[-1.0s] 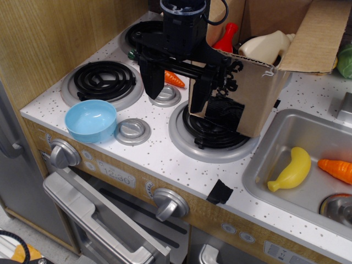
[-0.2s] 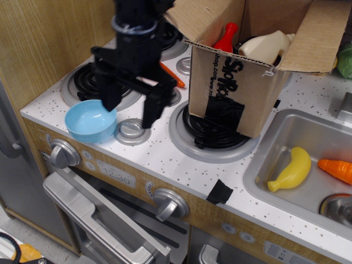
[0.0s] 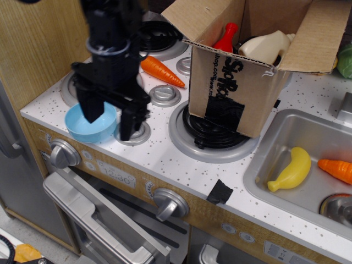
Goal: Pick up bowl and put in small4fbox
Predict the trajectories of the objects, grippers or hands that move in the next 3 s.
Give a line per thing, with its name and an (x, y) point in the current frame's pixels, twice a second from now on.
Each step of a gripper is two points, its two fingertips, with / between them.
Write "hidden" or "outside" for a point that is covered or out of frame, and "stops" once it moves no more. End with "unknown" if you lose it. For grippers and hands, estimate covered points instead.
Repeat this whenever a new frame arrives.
light blue bowl: (91, 121) (91, 121) (91, 121) (90, 119) (86, 107) (97, 47) (155, 0)
black robot gripper: (91, 122)/(125, 140) (88, 125)/(115, 145) (92, 130)/(115, 148) (99, 130)/(107, 139) (100, 119)/(107, 128) (119, 58)/(126, 66) (173, 0)/(179, 7)

